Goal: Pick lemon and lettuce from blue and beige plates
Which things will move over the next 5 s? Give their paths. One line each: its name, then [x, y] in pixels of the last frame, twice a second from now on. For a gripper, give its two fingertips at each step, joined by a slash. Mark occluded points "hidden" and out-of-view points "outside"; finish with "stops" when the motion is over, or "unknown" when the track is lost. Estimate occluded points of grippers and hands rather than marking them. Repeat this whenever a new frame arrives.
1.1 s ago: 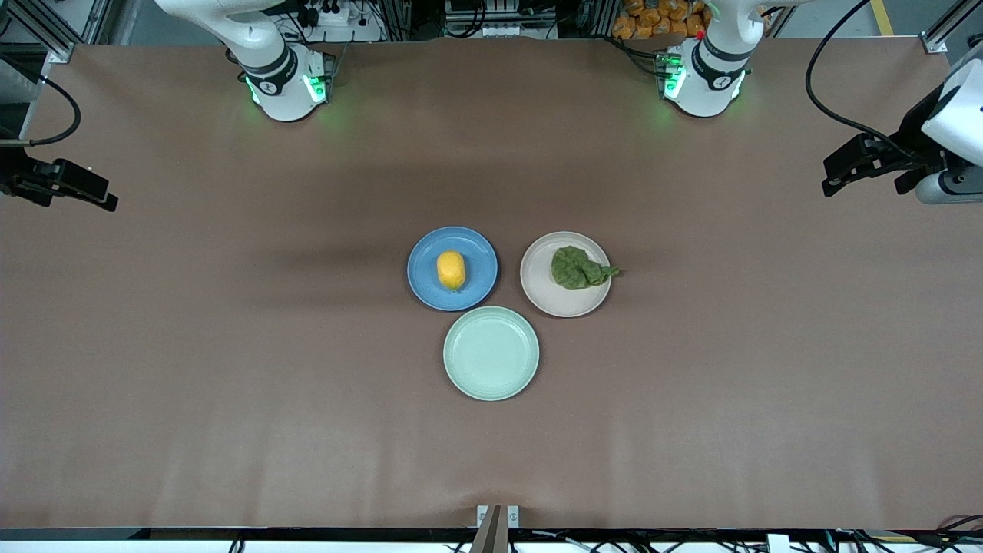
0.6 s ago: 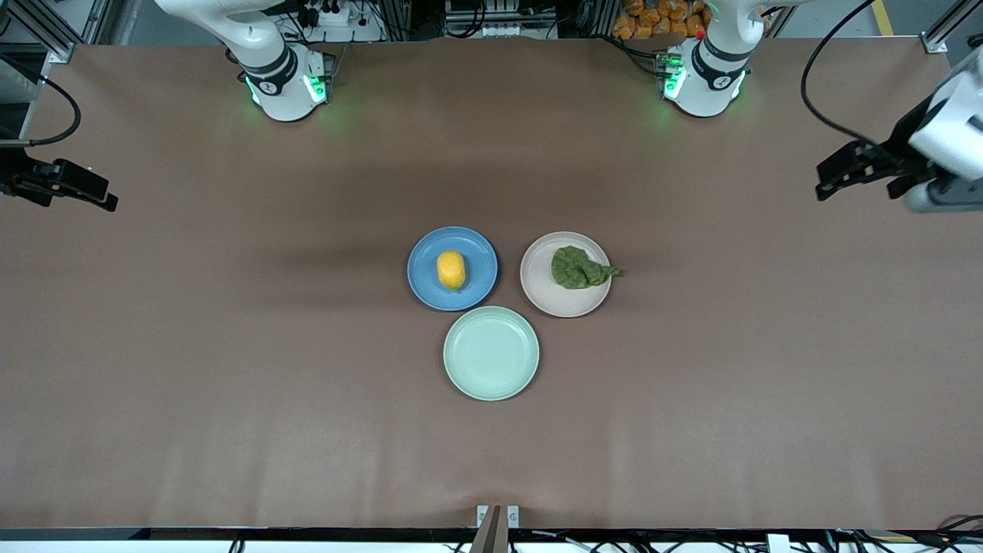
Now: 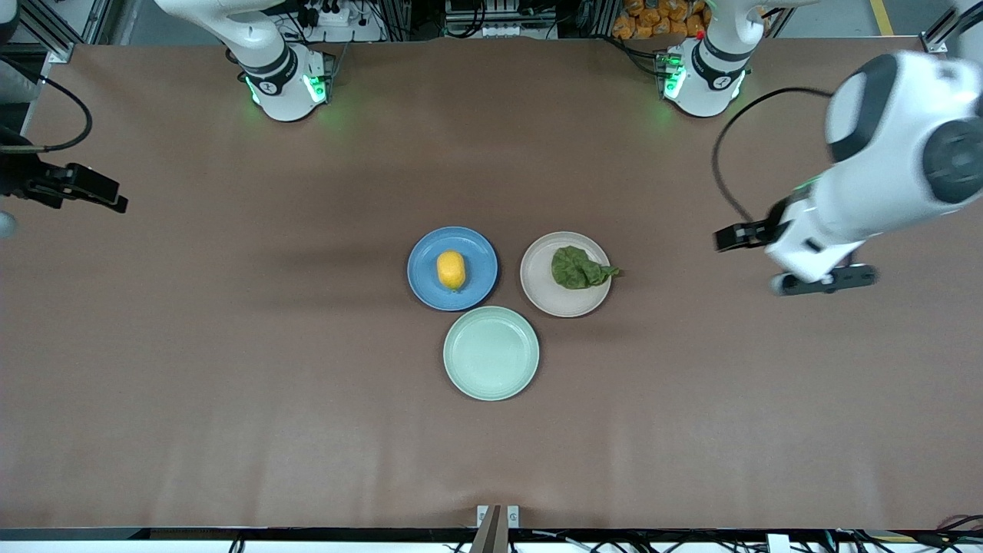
yellow lemon: [450, 270] [450, 270] [450, 270] [450, 270] [450, 270] [450, 270] [450, 270] [403, 281] [338, 295] [273, 309] [265, 310]
green lettuce leaf: [581, 269] [581, 269] [581, 269] [581, 269] [581, 269] [581, 269] hidden hidden hidden [723, 313] [721, 313]
robot's left gripper: [723, 246]/[776, 239] [619, 258]/[662, 240] [566, 267]/[600, 247] [567, 266]/[598, 248] [569, 267]/[591, 254] [578, 263]/[579, 262] [579, 269]/[579, 269] [617, 282]/[618, 282] [704, 302]/[704, 302] [725, 304]/[726, 304] [722, 304]/[723, 303]
robot's right gripper: [64, 202]/[123, 206] [174, 240]/[229, 239] [309, 261]/[358, 262] [388, 272]/[430, 275] [420, 271]/[460, 274] [429, 269]/[466, 273] [436, 272]/[461, 274] [426, 279]/[451, 282] [348, 294]/[376, 293] [256, 310]/[285, 307] [235, 313]/[263, 311]

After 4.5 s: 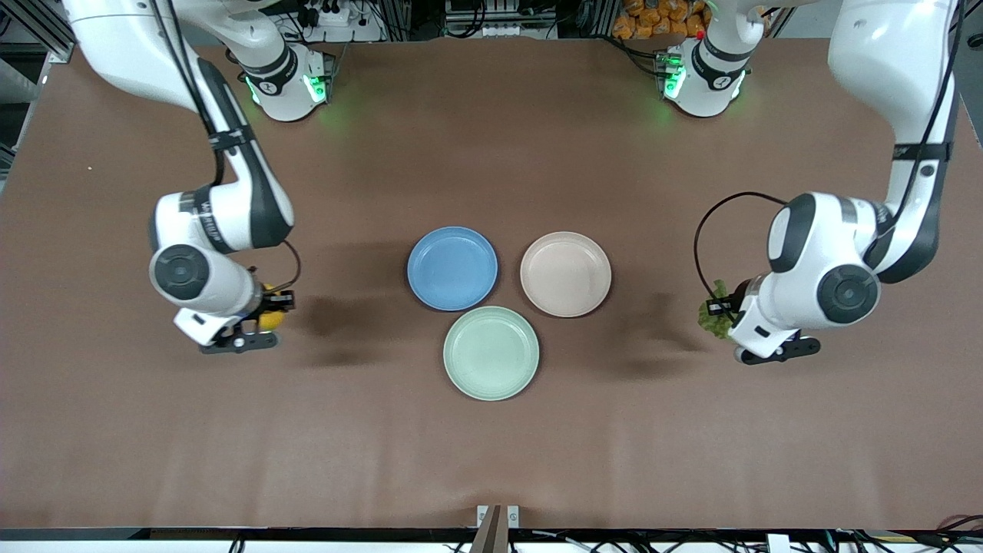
robot's left gripper: [724, 304]/[725, 304] [723, 304]/[724, 304] [721, 320]/[747, 314] [760, 308]/[811, 295] [778, 263]/[836, 251] [791, 234]/[852, 221] [792, 222]/[856, 212] [793, 219]/[857, 210] [799, 209]/[863, 199] [813, 198]/[879, 196] [815, 194]/[881, 191]
robot's right gripper: [252, 310]/[281, 308] [236, 312]/[264, 310] [242, 305]/[268, 304] [231, 308]/[273, 306] [207, 317]/[254, 313] [195, 294]/[246, 288] [135, 243]/[191, 239] [58, 208]/[121, 207] [51, 198]/[114, 198] stops

